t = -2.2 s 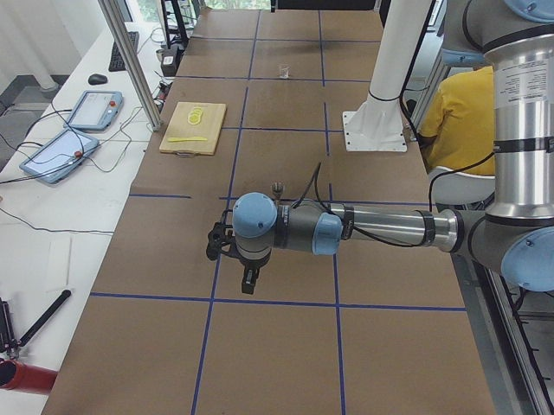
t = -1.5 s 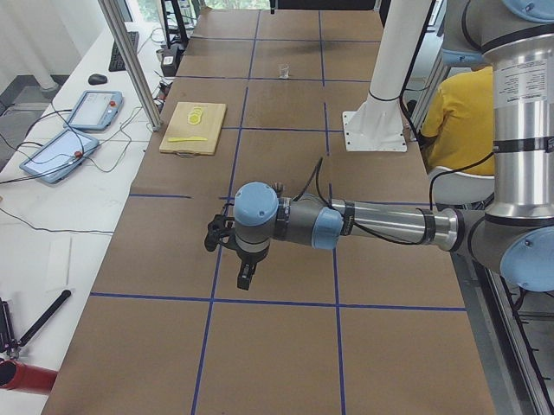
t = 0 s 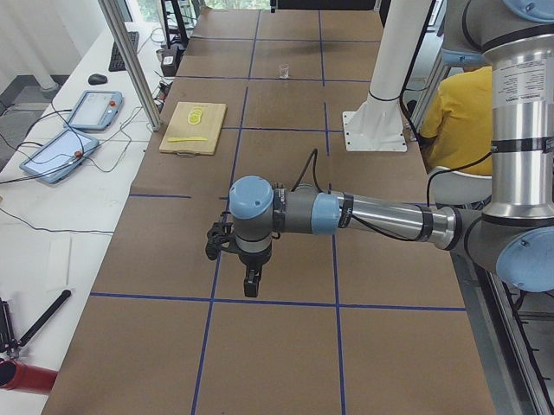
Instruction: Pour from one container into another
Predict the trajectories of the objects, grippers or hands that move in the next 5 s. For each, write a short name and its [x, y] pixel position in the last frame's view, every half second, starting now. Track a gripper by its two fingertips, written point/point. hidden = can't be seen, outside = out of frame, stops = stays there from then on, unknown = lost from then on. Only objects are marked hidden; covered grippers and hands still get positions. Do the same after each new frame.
robot's left gripper: [255, 292]/[261, 262] [261, 286]/[266, 256] [257, 260]/[265, 231] [243, 225]/[256, 201] [249, 190]/[258, 169] [265, 182]/[271, 162] [279, 187]/[282, 167] [278, 192]/[280, 174] [281, 195]/[283, 176] [279, 201]/[281, 183] [279, 206]/[280, 188]

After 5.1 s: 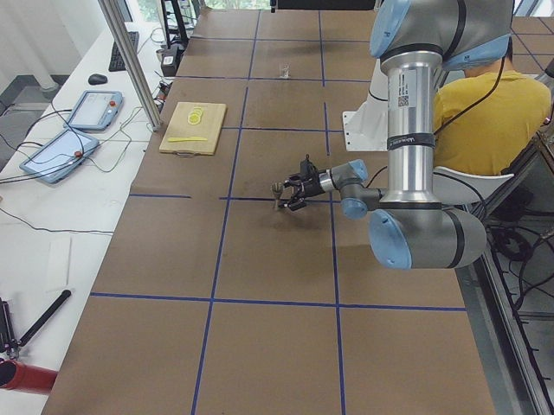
metal jigger: [278, 196] [278, 196] [278, 196] [278, 196] [278, 196] [278, 196] [277, 196] [276, 193] [275, 188] [275, 182] [275, 176]
robot's left gripper: [278, 206]/[279, 189] [276, 210]/[276, 193] [274, 207]/[275, 193] [273, 207]/[274, 195] [273, 205]/[273, 194] [273, 204]/[273, 194] [272, 202]/[273, 195] [271, 199]/[272, 195] [271, 193]/[271, 189] [271, 186]/[272, 182] [271, 183]/[272, 178]
robot's right gripper: [268, 12]/[266, 6] [268, 12]/[266, 6] [268, 12]/[266, 6] [268, 12]/[266, 6] [268, 12]/[266, 6] [268, 12]/[266, 6] [268, 11]/[266, 5] [268, 11]/[266, 5] [267, 11]/[265, 5] [265, 16]/[261, 10] [268, 39]/[263, 34]

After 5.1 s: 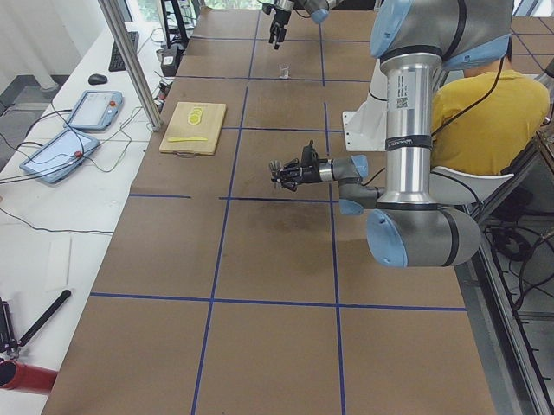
metal jigger: [275, 175] [275, 172] [275, 168] [275, 163] stops
robot's left gripper: [271, 180]/[272, 176] [271, 177]/[272, 173] [270, 172]/[272, 168] [270, 169]/[272, 165] [270, 165]/[271, 161] stops
robot's right gripper: [271, 46]/[266, 41] [284, 65]/[279, 57] [294, 70]/[291, 61] [292, 69]/[291, 61] [290, 70]/[290, 63] [286, 71]/[286, 63] [283, 75]/[283, 65] [281, 75]/[281, 66] [279, 75]/[279, 66] [276, 77]/[277, 68] [275, 77]/[275, 71]

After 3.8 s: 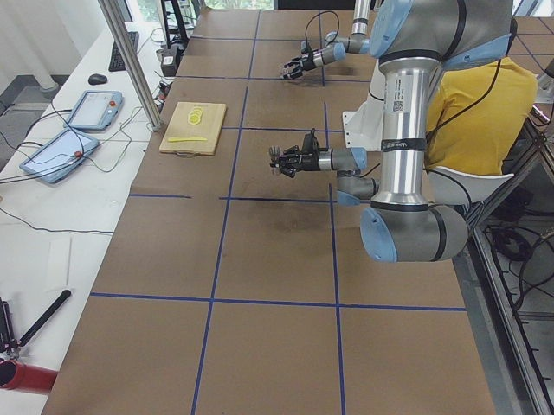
metal jigger: [275, 161] [275, 160] [275, 160] [275, 159] [275, 157] [275, 151] [273, 133] [267, 120] [260, 112] [260, 109] [260, 106]
small clear glass cup: [284, 72] [284, 72] [283, 72] [283, 72] [274, 66] [265, 62] [261, 65] [258, 65] stops
robot's left gripper: [270, 165]/[271, 161] [270, 164]/[271, 160] [270, 163]/[271, 159] [270, 163]/[271, 159] [270, 161]/[271, 157] [270, 157]/[272, 153] [270, 138]/[272, 135] [261, 120]/[263, 117] [256, 115]/[258, 113] [256, 111]/[258, 109] [257, 108]/[259, 105]
robot's right gripper: [280, 75]/[280, 66] [277, 76]/[278, 67] [275, 77]/[276, 69] [274, 77]/[274, 72] [269, 69]/[269, 64] [258, 66]/[257, 59] [254, 70]/[252, 63] [254, 70]/[252, 63] [255, 66]/[252, 58] stops

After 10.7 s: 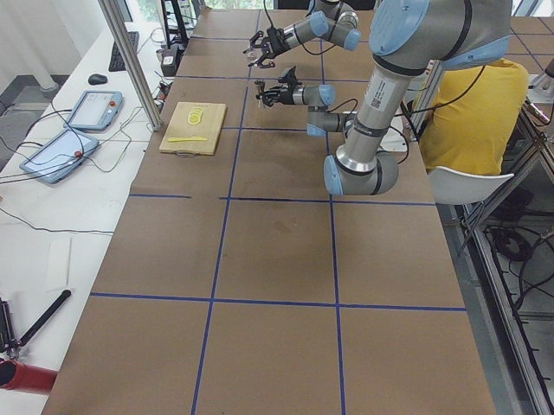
metal jigger: [261, 94] [262, 112] [263, 130] [264, 151] [266, 181] [269, 188] [271, 195] [275, 196] [278, 197] stops
small clear glass cup: [251, 56] [256, 53] [260, 50] [264, 48] [265, 51] stops
robot's left gripper: [257, 98]/[259, 95] [256, 102]/[258, 100] [257, 115]/[259, 112] [260, 155]/[262, 151] [262, 192]/[264, 188] [263, 206]/[265, 201] [267, 200]/[269, 195] [272, 199]/[274, 195] [275, 200]/[277, 196] stops
robot's right gripper: [247, 59]/[243, 47] [249, 49]/[247, 39] [253, 52]/[252, 44] [258, 53]/[257, 46] stops

